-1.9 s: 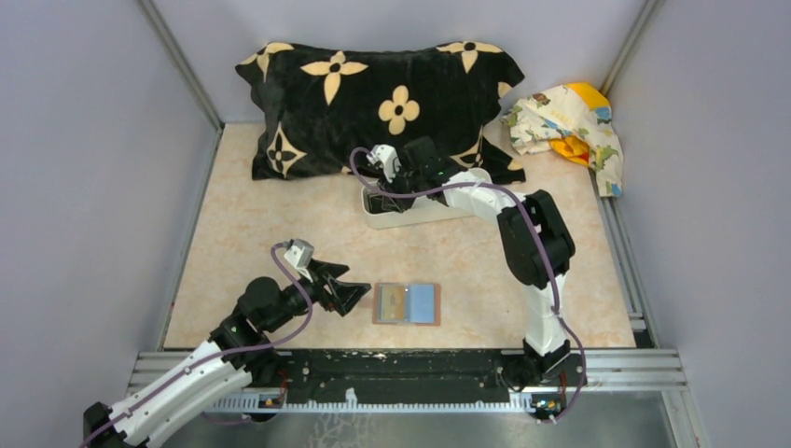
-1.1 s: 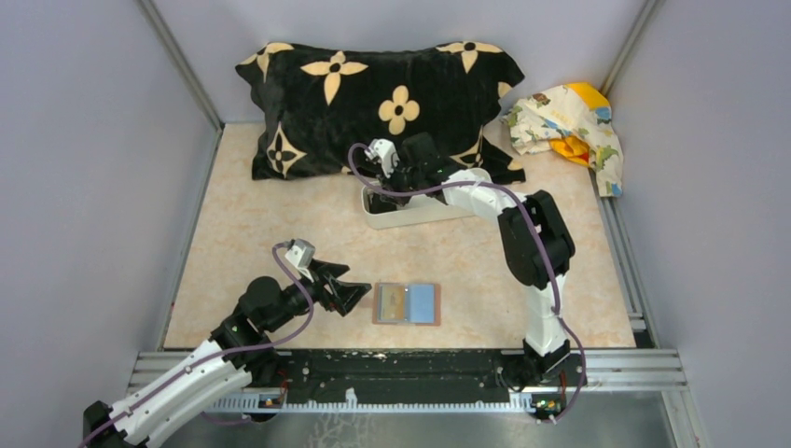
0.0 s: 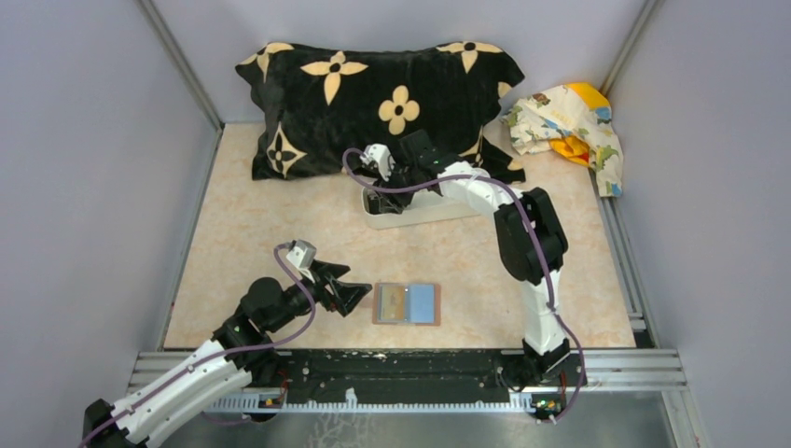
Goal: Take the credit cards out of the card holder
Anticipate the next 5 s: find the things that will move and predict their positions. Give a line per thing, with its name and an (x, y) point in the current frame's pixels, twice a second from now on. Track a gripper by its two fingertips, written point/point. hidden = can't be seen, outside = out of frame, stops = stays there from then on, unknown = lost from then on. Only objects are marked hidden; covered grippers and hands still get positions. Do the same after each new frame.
robot's left gripper: (350, 268)/(370, 284) (350, 268)/(371, 284) (350, 268)/(371, 284) (350, 268)/(371, 284) (351, 269)/(372, 283) (357, 276)/(375, 280) (379, 293)/(379, 293) (381, 309)/(381, 309) stops
robot's right gripper: (380, 212)/(384, 200) (380, 193)/(383, 187) (378, 185)/(378, 185) (402, 186)/(402, 186) (415, 199)/(417, 198) (420, 266)/(429, 257) (409, 300)/(409, 300) (405, 301)/(408, 299) (404, 306)/(412, 304) (395, 310)/(404, 308) (398, 312)/(405, 310)

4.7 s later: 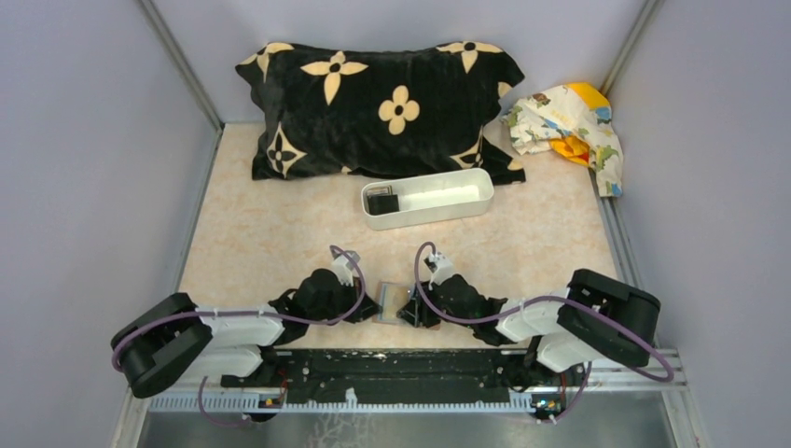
brown card holder with blue sleeves: (407, 304) (408, 306) (407, 315) (408, 321) (409, 321) (408, 320) (406, 306) (405, 288) stops
robot's left gripper: (382, 308)/(382, 308) (383, 307)/(383, 307) (381, 304)/(381, 304) (382, 307)/(382, 307) (382, 306)/(382, 306) (380, 304)/(380, 304) (377, 303)/(377, 303) (366, 299)/(384, 302) (375, 285)/(396, 288) stops
robot's right gripper: (397, 312)/(405, 310) (397, 312)/(403, 311) (391, 316)/(394, 316) (384, 305)/(386, 305) (398, 306)/(398, 306) (408, 321)/(408, 321) (405, 302)/(405, 302) (406, 274)/(406, 274) (414, 272)/(414, 272) (424, 293)/(424, 293) (423, 293)/(423, 293)

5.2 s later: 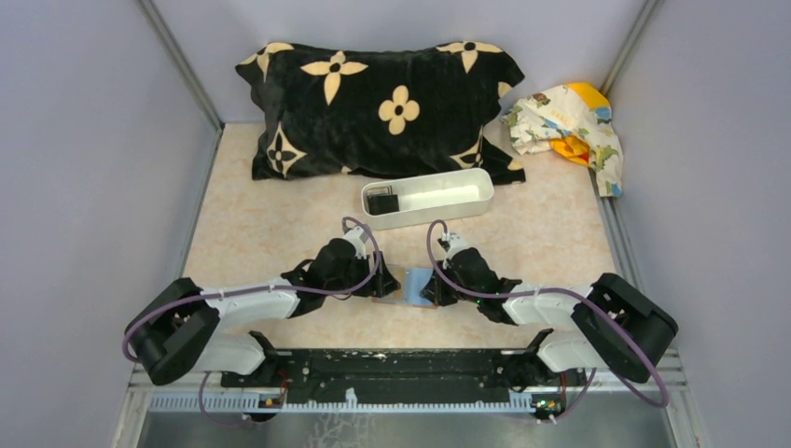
brown card holder with blue sleeves: (405, 286) (408, 286) (410, 287) (413, 287) (415, 288) (420, 288) (426, 289) stops
black credit card: hidden hidden hidden (397, 283) (404, 284) (410, 285) stops
robot's left gripper: (380, 283)/(399, 285) (380, 283)/(400, 285) (387, 285)/(405, 286) (390, 288)/(407, 288) (396, 287)/(412, 288) (398, 288)/(414, 287) stops
robot's right gripper: (421, 292)/(421, 292) (421, 292)/(421, 292) (421, 292)/(421, 292) (419, 292)/(420, 292) (419, 293)/(419, 293) (420, 293)/(420, 293) (436, 285)/(436, 285) (441, 285)/(441, 285) (426, 275)/(430, 274) (426, 294)/(431, 293) (418, 292)/(426, 291)

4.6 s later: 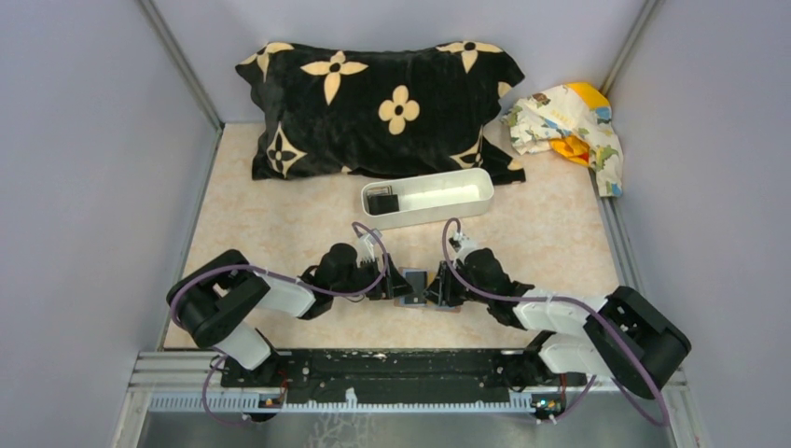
black credit card: (415, 287) (415, 287) (414, 287) (416, 289) (421, 290) (429, 287) (442, 283) (437, 278) (429, 274) (426, 272) (422, 273)
robot's left gripper: (404, 291)/(417, 290) (403, 292)/(417, 291) (403, 292)/(416, 291) (404, 292)/(417, 290) (404, 293)/(417, 291) (404, 293)/(417, 291) (405, 293)/(418, 291) (411, 279)/(420, 281) (418, 278)/(423, 281) stops
robot's right gripper: (422, 293)/(428, 293) (416, 292)/(424, 291) (418, 293)/(420, 293) (421, 292)/(422, 292) (428, 294)/(430, 294) (434, 292)/(434, 292) (450, 288)/(450, 288) (445, 282)/(445, 282) (438, 280)/(438, 280) (437, 277)/(437, 277) (437, 260)/(443, 259)

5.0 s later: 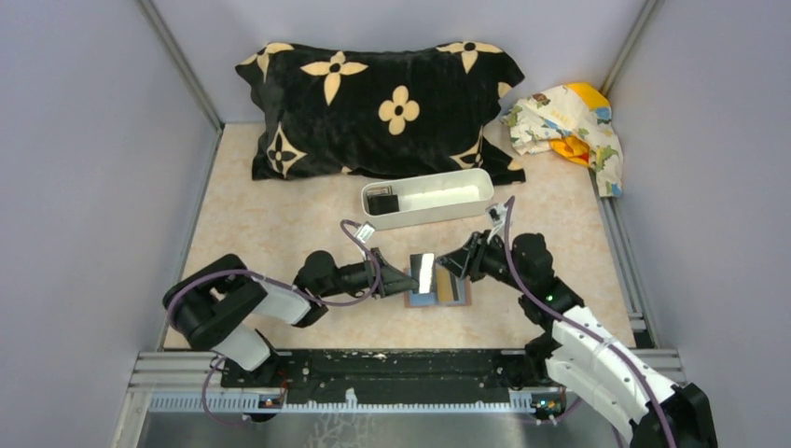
white oblong tray: (428, 198) (428, 198) (428, 198) (429, 203) (430, 208) (429, 213) (428, 220) (425, 226) stops
black credit card: (421, 274) (402, 256) (382, 253) (381, 254) (380, 253) (381, 252) (381, 251) (374, 241) (336, 206) (327, 205) (329, 207)
robot's left gripper: (419, 282)/(419, 282) (398, 267)/(398, 267) (379, 263)/(379, 263) (378, 265)/(378, 265) (377, 264)/(377, 264) (378, 263)/(378, 263) (378, 262)/(378, 262) (371, 254)/(371, 254) (336, 215)/(336, 215) (326, 217)/(326, 217) (328, 220)/(328, 220)
robot's right gripper: (438, 257)/(444, 255) (448, 180)/(448, 180) (450, 186)/(451, 186) (460, 202)/(460, 202) (464, 213)/(464, 213) (464, 223)/(464, 223) (450, 236)/(451, 236) (437, 234)/(437, 234) (413, 214)/(413, 214) (394, 212)/(394, 212) (395, 214)/(396, 214)

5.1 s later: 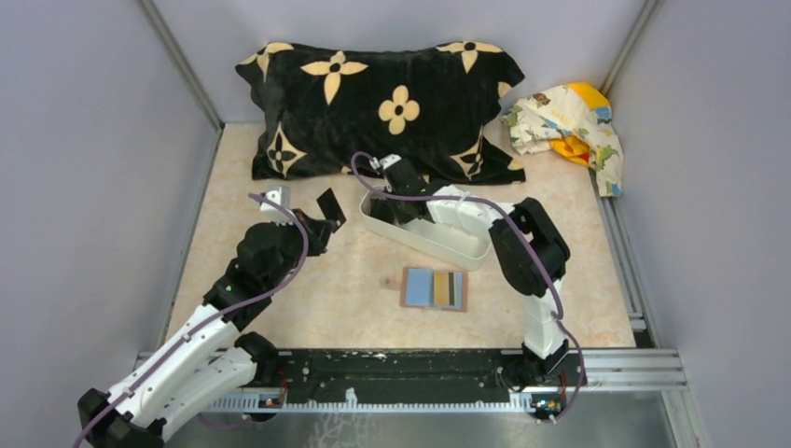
black credit card: (331, 208) (340, 213) (339, 213) (336, 214) (344, 218) (372, 238) (395, 269) (395, 276) (397, 275) (396, 271) (395, 266)
robot's left gripper: (332, 221)/(332, 221) (340, 225)/(340, 225) (339, 225)/(339, 225) (336, 226)/(336, 226) (337, 226)/(337, 226) (369, 250)/(369, 250) (388, 279)/(388, 279) stops
robot's right gripper: (400, 215)/(400, 215) (406, 212)/(406, 211) (402, 221)/(402, 221) (392, 212)/(392, 212) (399, 216)/(399, 216) (422, 201)/(424, 199) (421, 238)/(429, 221) (416, 259)/(420, 239) (409, 259)/(412, 238) (401, 262)/(404, 240) (400, 259)/(400, 255)

